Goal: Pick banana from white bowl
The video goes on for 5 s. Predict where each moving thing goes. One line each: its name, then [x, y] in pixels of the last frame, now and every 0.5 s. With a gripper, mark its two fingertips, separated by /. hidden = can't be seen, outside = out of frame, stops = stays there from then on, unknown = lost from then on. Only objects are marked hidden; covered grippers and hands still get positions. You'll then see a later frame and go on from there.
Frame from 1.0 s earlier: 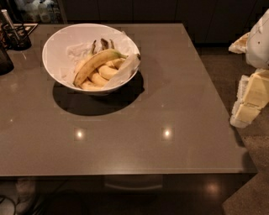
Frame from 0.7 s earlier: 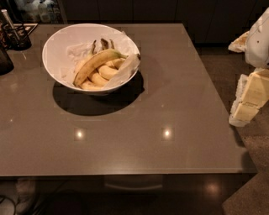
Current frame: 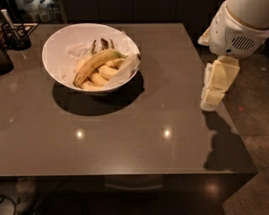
robot gripper: [207, 108]/[199, 42] [192, 103]/[181, 42] [185, 97]/[174, 37] [167, 84]/[151, 29] [156, 80]/[142, 27] [139, 75]/[128, 28] [125, 71]/[116, 29] [118, 71]/[111, 33] [113, 72]/[108, 37] [110, 73]/[105, 40] [108, 73]/[104, 42]

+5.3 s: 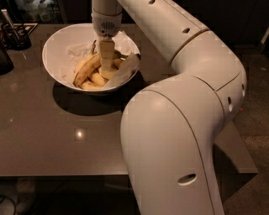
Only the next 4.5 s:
yellow banana: [96, 63] [96, 63] [96, 63] [97, 60] [98, 57] [100, 50] [103, 50] [103, 50] [106, 54] [108, 59]
robot gripper: [106, 73]/[103, 43] [106, 68]/[103, 47] [105, 63]/[103, 51] [106, 59]/[103, 46] [106, 55]/[103, 42] [109, 50]/[104, 35] [113, 52]/[106, 35] [114, 52]/[107, 35] [117, 58]/[111, 39] [119, 64]/[114, 44]

